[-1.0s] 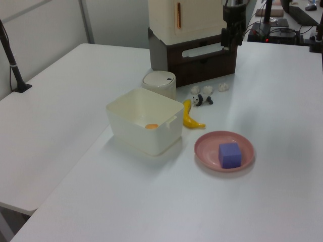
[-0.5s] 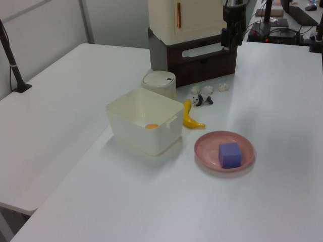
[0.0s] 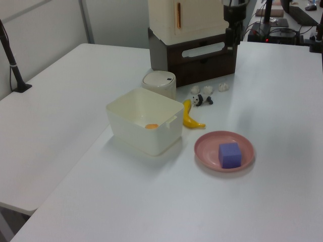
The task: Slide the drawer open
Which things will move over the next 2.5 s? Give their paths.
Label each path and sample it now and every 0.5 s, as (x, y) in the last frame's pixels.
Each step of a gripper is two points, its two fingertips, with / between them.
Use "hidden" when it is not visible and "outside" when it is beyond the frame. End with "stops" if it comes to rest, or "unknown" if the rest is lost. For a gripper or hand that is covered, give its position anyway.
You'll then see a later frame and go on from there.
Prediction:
dark brown drawer with white handle: (202, 49) (202, 49) (202, 49) (202, 49) (204, 52) (207, 54)
gripper: (237, 45)/(231, 54) (225, 32)/(229, 42) (208, 43)/(212, 55) (202, 52)/(205, 63) (205, 57)/(206, 61) (214, 63)/(216, 67)

